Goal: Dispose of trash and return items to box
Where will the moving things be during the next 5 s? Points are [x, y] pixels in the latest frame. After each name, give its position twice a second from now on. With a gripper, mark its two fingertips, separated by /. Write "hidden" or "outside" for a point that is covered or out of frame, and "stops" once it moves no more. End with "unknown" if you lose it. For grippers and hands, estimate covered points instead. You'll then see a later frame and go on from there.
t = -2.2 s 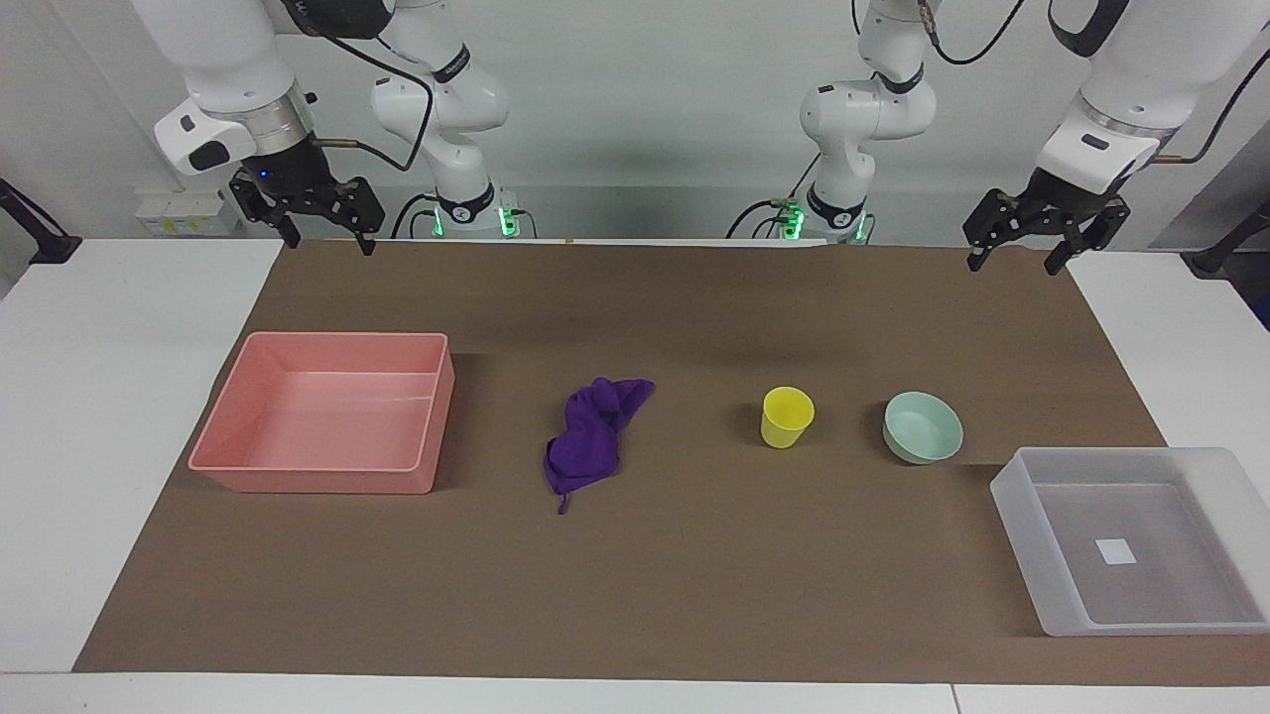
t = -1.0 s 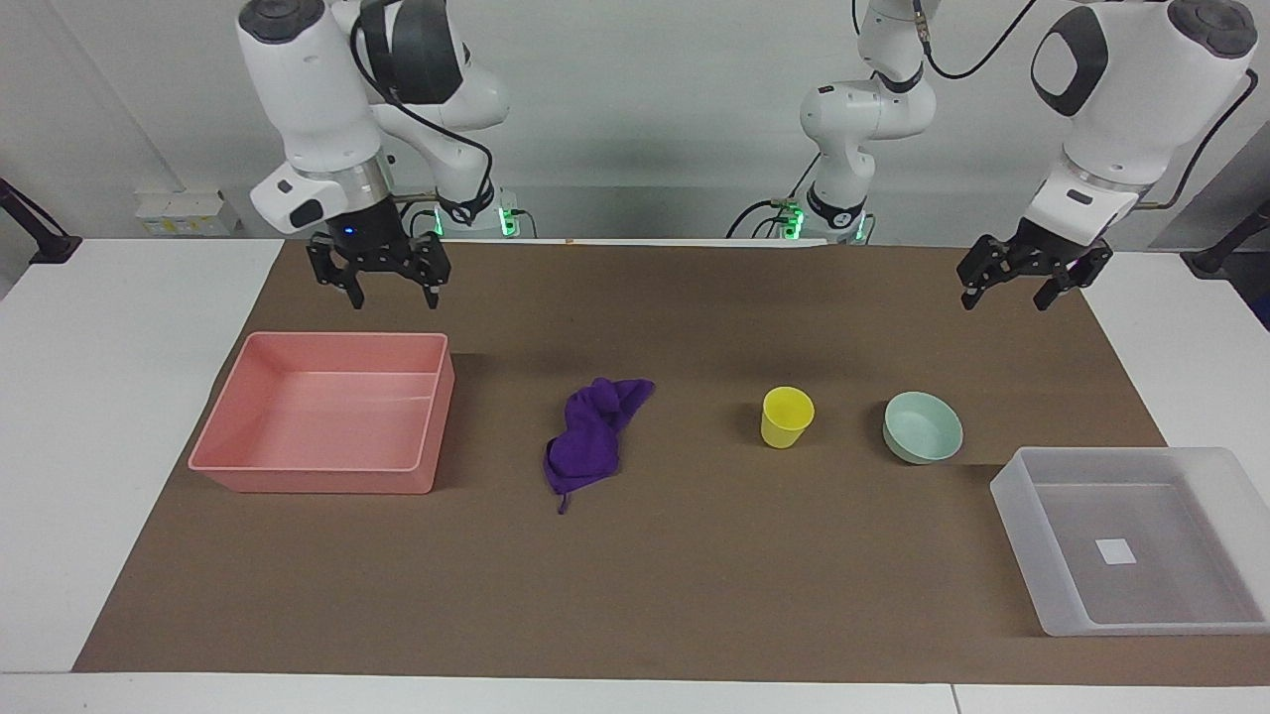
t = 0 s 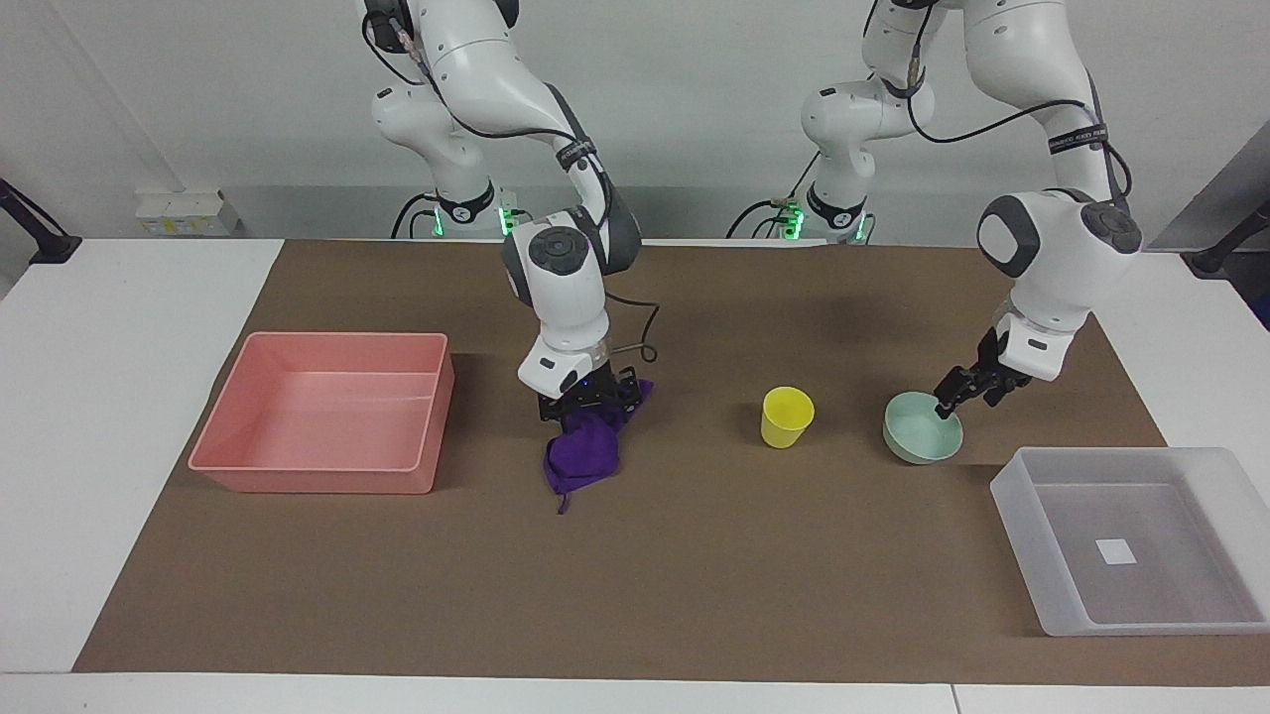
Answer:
purple cloth: [593, 432] [593, 432] [574, 417] [481, 388] [348, 373] [329, 392] [356, 411] stops
mint green bowl: [923, 428] [923, 428] [935, 427] [1002, 443] [1107, 491] [1143, 538] [1127, 539] [1115, 537] stops
robot's left gripper: [944, 417]/[989, 405] [930, 429]/[965, 417] [949, 426]/[950, 426] [1022, 419]/[1023, 419] [1145, 481]/[1146, 480] [1167, 523]/[1167, 522] [1148, 521]/[1148, 520] [1153, 514]/[1188, 501] [1031, 466]/[1090, 466] [866, 445]/[927, 453] [799, 423]/[855, 433]
robot's right gripper: [567, 429]/[621, 420] [573, 429]/[599, 425] [576, 405]/[579, 405] [485, 355]/[488, 355] [329, 348]/[332, 349] [323, 378]/[326, 379] [326, 394]/[356, 401] [303, 347]/[364, 358] [272, 266]/[338, 278] [262, 244]/[330, 254] [266, 247]/[334, 257]

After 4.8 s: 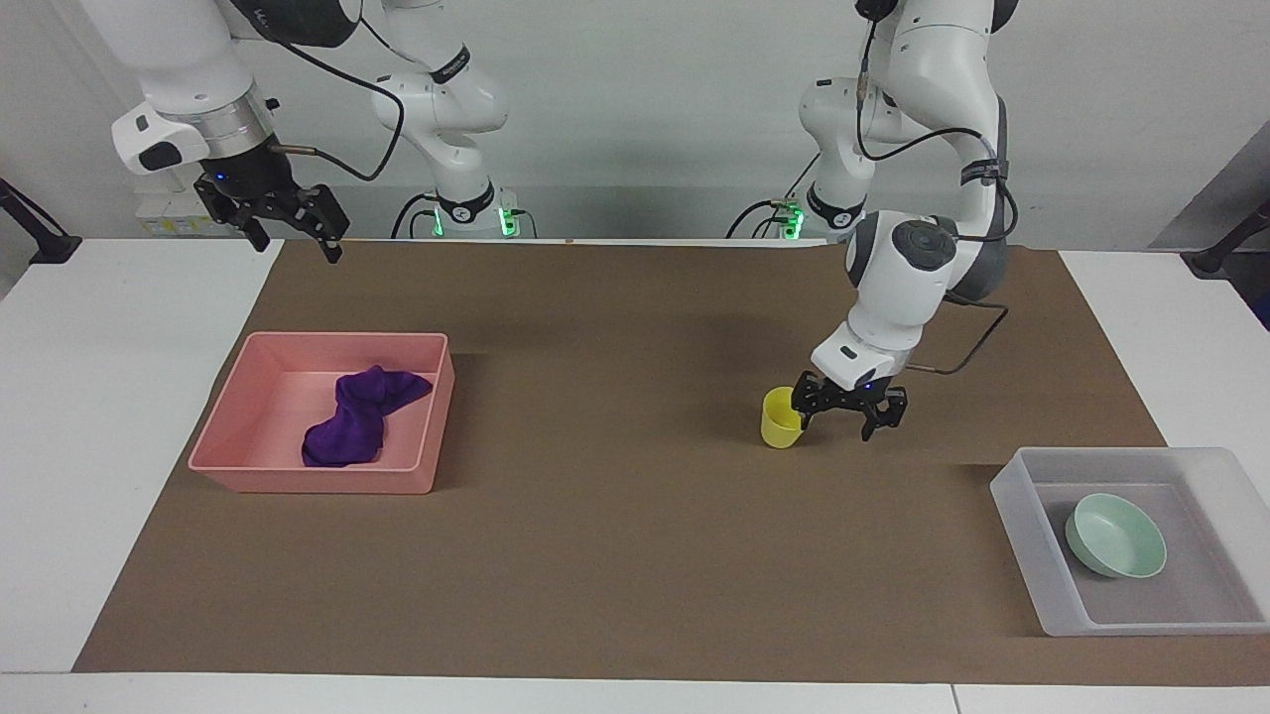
yellow cup: [788, 416] [788, 416] [788, 416] [821, 418] [993, 450] [1122, 478] [1145, 516] [1131, 530] stops
robot's left gripper: [805, 429]/[862, 439] [797, 419]/[852, 429] [790, 427]/[811, 428] [846, 426]/[848, 426] [1009, 450]/[1011, 449] [1155, 474]/[1157, 473] [1163, 516]/[1165, 516] [1149, 528]/[1151, 527] [1138, 527]/[1163, 518] [1122, 467]/[1188, 466] [1013, 363]/[1084, 373]

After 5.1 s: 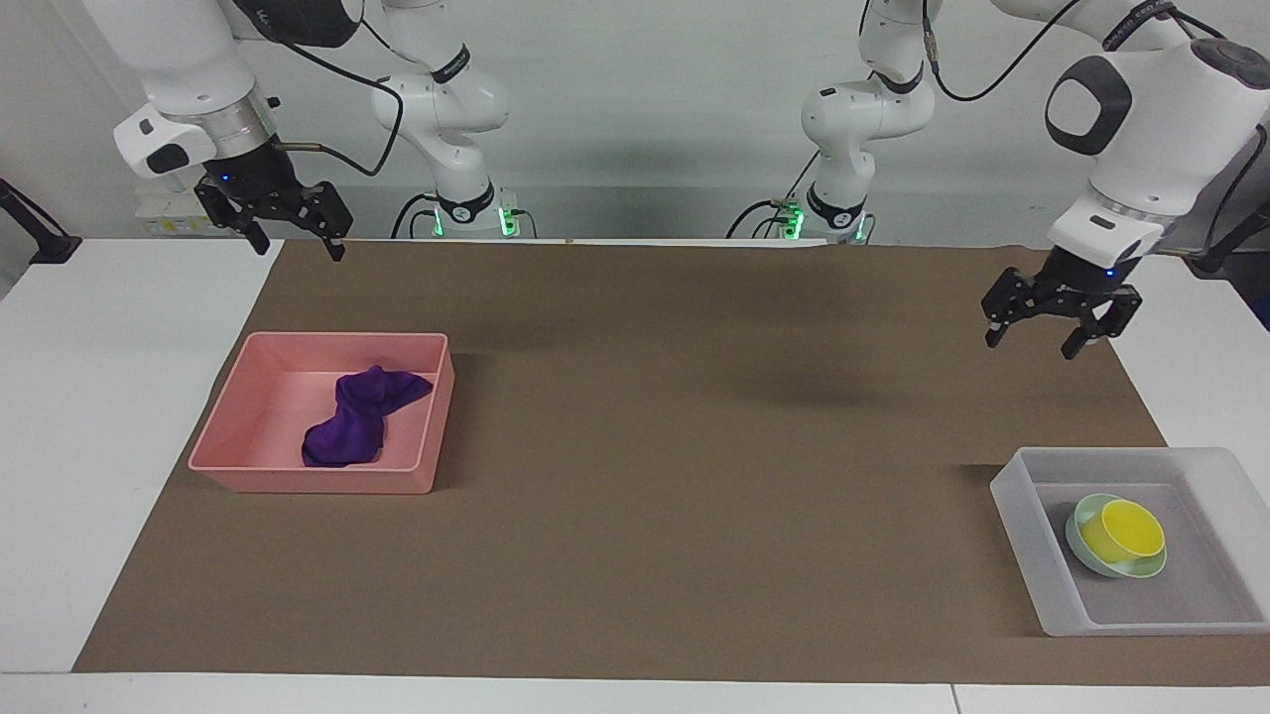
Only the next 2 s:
robot's left gripper: [996, 344]/[1067, 354] [972, 300]/[1044, 312] [957, 279]/[1031, 290] stops

